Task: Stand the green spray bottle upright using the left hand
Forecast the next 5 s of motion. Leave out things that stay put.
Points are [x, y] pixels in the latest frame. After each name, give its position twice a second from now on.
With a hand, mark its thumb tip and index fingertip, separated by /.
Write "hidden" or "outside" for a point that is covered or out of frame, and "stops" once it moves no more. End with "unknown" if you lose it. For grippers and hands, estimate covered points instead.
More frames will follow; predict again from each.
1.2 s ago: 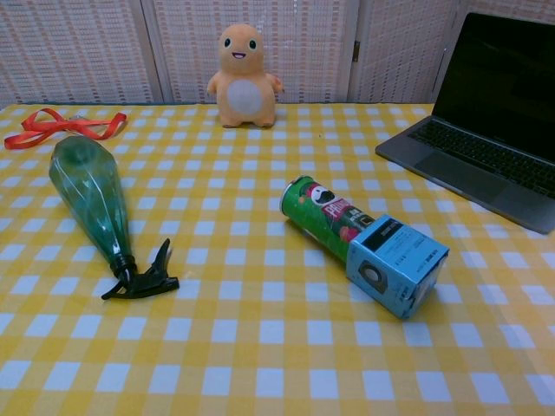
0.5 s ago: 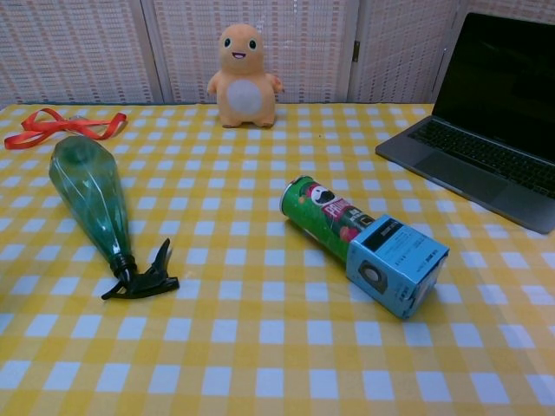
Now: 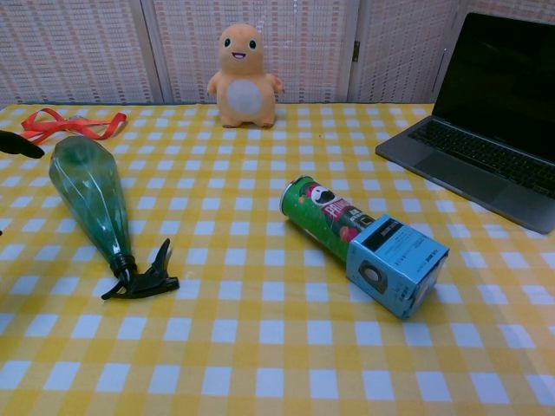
green spray bottle: [102, 214] [102, 214] [102, 214] [103, 214] [108, 211] [115, 206] [115, 206] [115, 206] [115, 206] [113, 205] [108, 200]
left robot hand: [1, 233]/[43, 155] [53, 242]/[92, 168] [79, 257]/[121, 176] [104, 270]/[150, 188] [137, 263]/[175, 184] [173, 238]/[204, 157] [159, 228]/[195, 144] [127, 253]/[175, 187] [126, 262]/[177, 212] [131, 253]/[174, 212] [127, 242]/[154, 214]

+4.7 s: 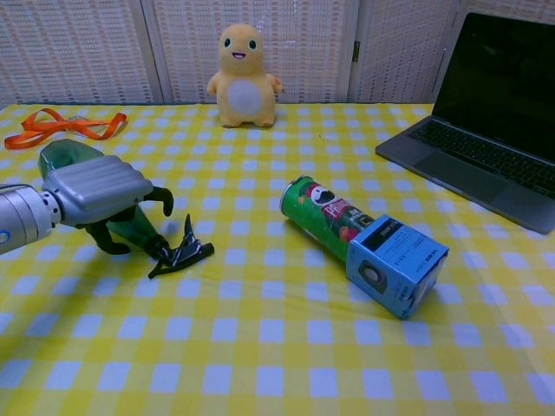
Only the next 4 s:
green spray bottle: [112, 205] [106, 198] [97, 126] [62, 118] [49, 156] [46, 166] [52, 159] stops
left robot hand: [129, 250]/[167, 214] [126, 237]/[146, 214] [85, 143]/[97, 113] [32, 100]/[43, 69] [0, 111]/[17, 80] [7, 116]/[29, 100] [3, 127]/[51, 88] outside outside

